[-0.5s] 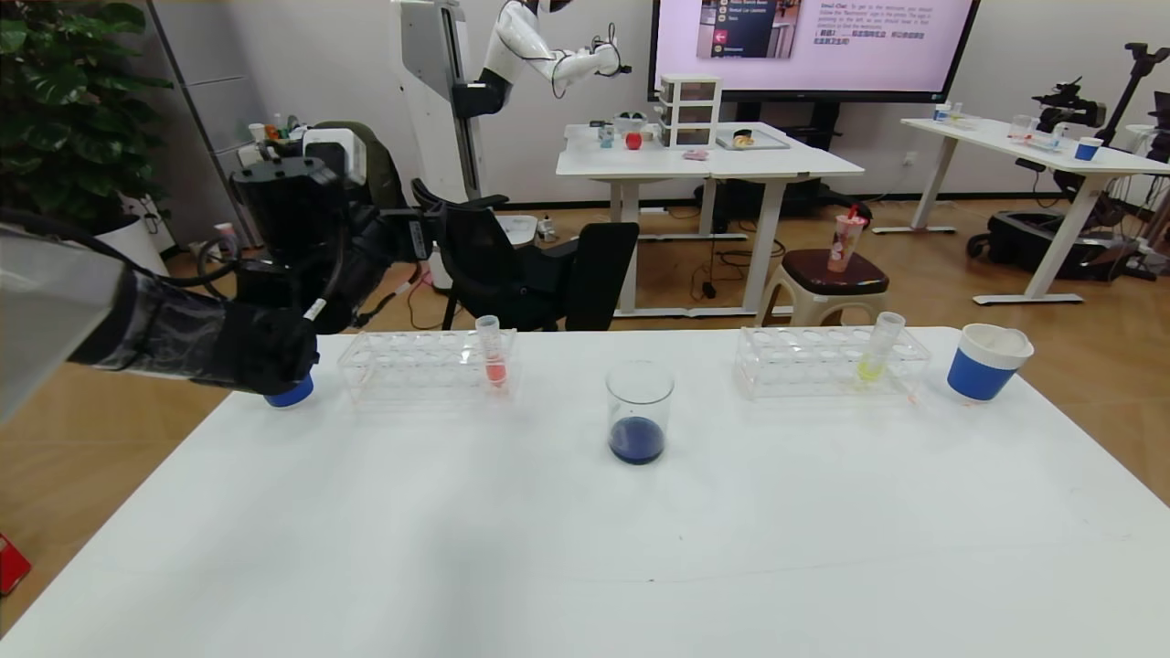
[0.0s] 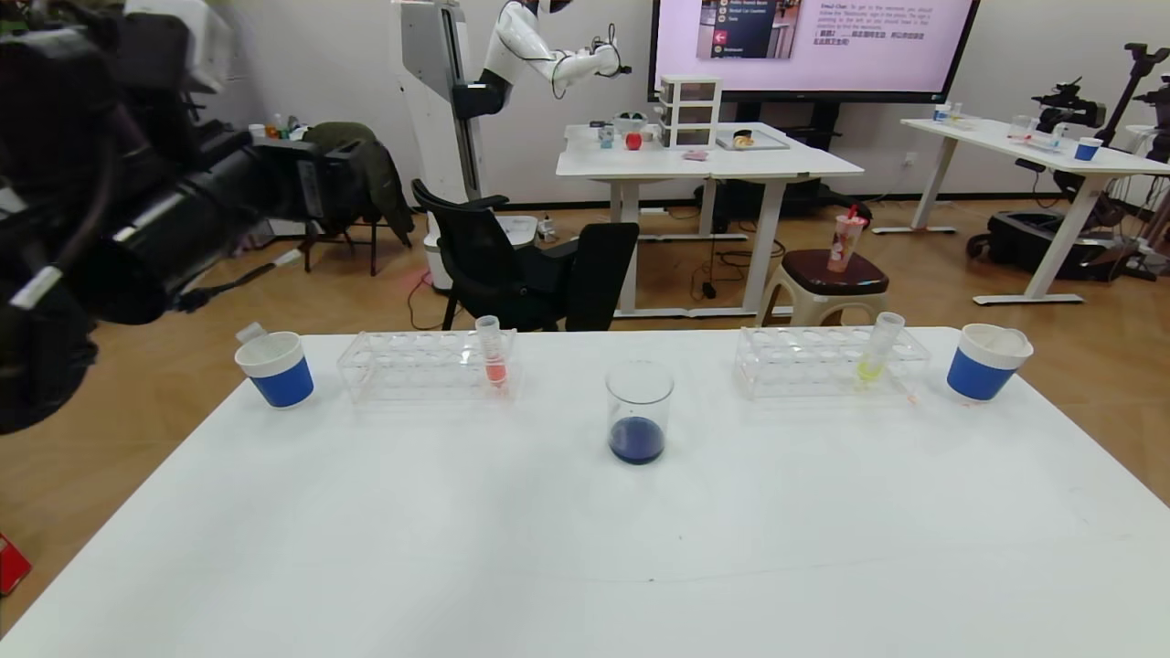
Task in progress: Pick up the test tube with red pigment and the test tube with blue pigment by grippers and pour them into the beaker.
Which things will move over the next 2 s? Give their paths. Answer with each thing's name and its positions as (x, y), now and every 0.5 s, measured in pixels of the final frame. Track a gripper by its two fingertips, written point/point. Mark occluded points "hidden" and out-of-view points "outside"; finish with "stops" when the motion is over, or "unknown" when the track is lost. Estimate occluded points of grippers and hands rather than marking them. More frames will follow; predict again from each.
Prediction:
robot's left gripper: (249, 137)/(368, 148) outside/(110, 174) outside outside outside

